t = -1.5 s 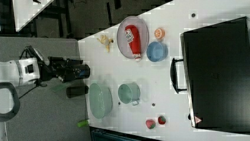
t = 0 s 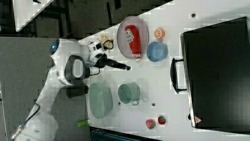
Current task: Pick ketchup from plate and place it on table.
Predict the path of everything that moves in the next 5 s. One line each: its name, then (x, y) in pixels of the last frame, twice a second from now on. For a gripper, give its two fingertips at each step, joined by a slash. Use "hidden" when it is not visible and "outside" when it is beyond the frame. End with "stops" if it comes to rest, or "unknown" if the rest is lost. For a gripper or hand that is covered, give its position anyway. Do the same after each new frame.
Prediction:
red ketchup bottle: (134, 41) (134, 41) (134, 41) (133, 40) (132, 40) (131, 39) (131, 46) (130, 58) (130, 70) (137, 79) (152, 85)
black robot gripper: (130, 69)/(126, 67) (134, 57)/(129, 56) (137, 45)/(132, 45) (140, 41)/(136, 41) (140, 40)/(136, 40) (139, 40)/(135, 40) (139, 47)/(135, 47) (139, 60)/(135, 60) (139, 73)/(135, 73) (144, 83)/(139, 82) (154, 90)/(148, 89)

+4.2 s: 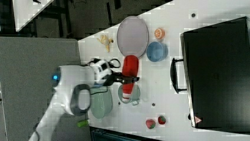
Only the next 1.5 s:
red ketchup bottle: (129, 76) (144, 82) (153, 85) (153, 86)
black robot gripper: (139, 79)/(135, 79) (149, 86)/(144, 85) (150, 86)/(145, 85) (144, 79)/(139, 80)

